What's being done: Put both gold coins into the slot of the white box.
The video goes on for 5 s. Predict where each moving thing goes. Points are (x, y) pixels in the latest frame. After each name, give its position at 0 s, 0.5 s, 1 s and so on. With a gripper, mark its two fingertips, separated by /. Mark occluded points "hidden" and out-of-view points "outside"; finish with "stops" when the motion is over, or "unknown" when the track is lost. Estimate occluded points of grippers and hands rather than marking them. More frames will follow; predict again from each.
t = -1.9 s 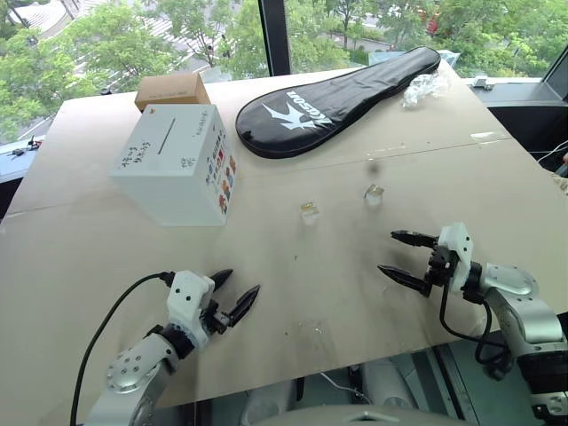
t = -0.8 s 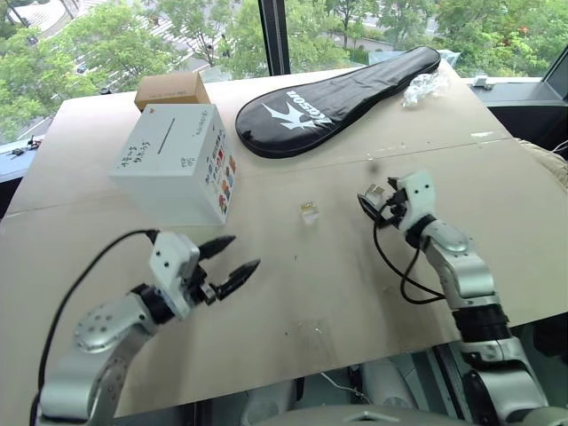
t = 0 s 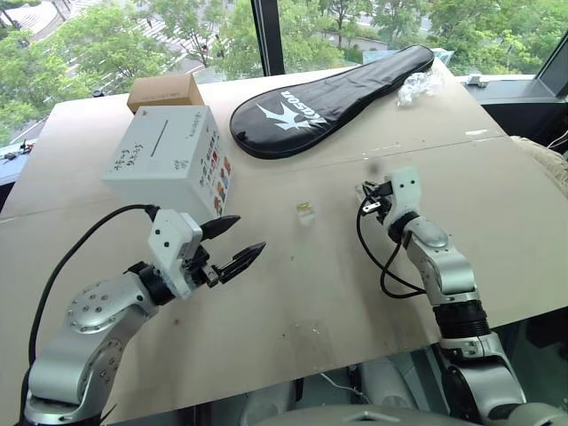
gold coin: (367, 190) (364, 190) (359, 185) (321, 144) (295, 153) (284, 162) hidden hidden hidden hidden hidden
left gripper: (240, 217)/(266, 243) (240, 217)/(266, 243) (240, 217)/(265, 242) (250, 187)/(265, 191) (272, 147)/(281, 158) (277, 151)/(281, 156) (223, 147)/(227, 152) (168, 143)/(173, 147) (146, 142)/(150, 145) (142, 143)/(160, 145) (140, 113)/(180, 119)
right gripper: (367, 184)/(363, 187) (366, 184)/(362, 187) (359, 178)/(356, 181) (327, 132)/(323, 135) (299, 138)/(296, 142) (285, 146)/(282, 150) (297, 138)/(293, 153) (309, 129)/(305, 157) (316, 122)/(310, 158) (316, 123)/(310, 159) (321, 151)/(311, 182)

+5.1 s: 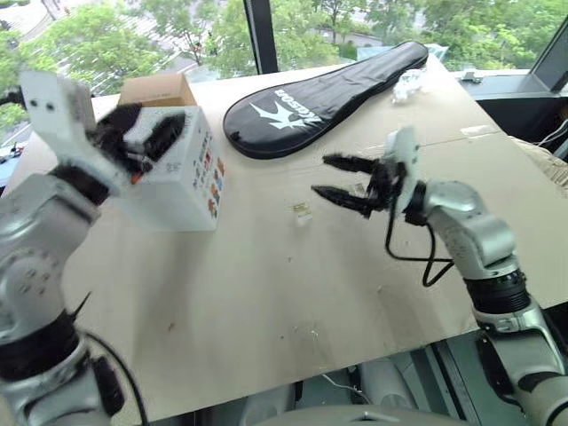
gold coin: (300, 206) (300, 206) (300, 206) (283, 168) (263, 142) (255, 140) (246, 138) (246, 141) (204, 112) (155, 125) (137, 139)
left gripper: (140, 105)/(185, 113) (201, 250)/(227, 276) (194, 246)/(222, 272) (213, 198)/(236, 215) (220, 135)/(225, 142) (229, 133)/(235, 140) (240, 136)/(244, 139) (240, 138)/(244, 142) (197, 109)/(201, 113) (152, 121)/(157, 124) (136, 136)/(141, 139)
right gripper: (322, 158)/(311, 187) (297, 191)/(288, 216) (292, 203)/(291, 209) (277, 159)/(276, 165) (257, 125)/(254, 131) (250, 122)/(247, 127) (240, 120)/(237, 125) (240, 122)/(237, 128) (309, 92)/(304, 95) (305, 120)/(299, 148) (301, 129)/(295, 168)

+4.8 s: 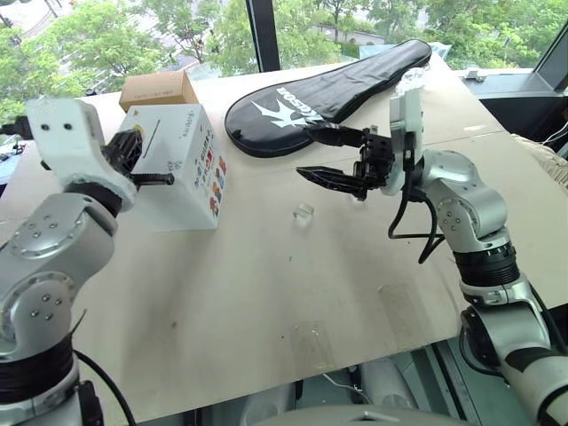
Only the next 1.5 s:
gold coin: (138, 134) (137, 145) hidden hidden
left gripper: (136, 130)/(141, 133) (136, 145)/(141, 148) (126, 153)/(142, 154) (142, 142)/(184, 151)
right gripper: (302, 130)/(296, 169) (301, 129)/(294, 167) (301, 128)/(294, 166) (317, 138)/(308, 173)

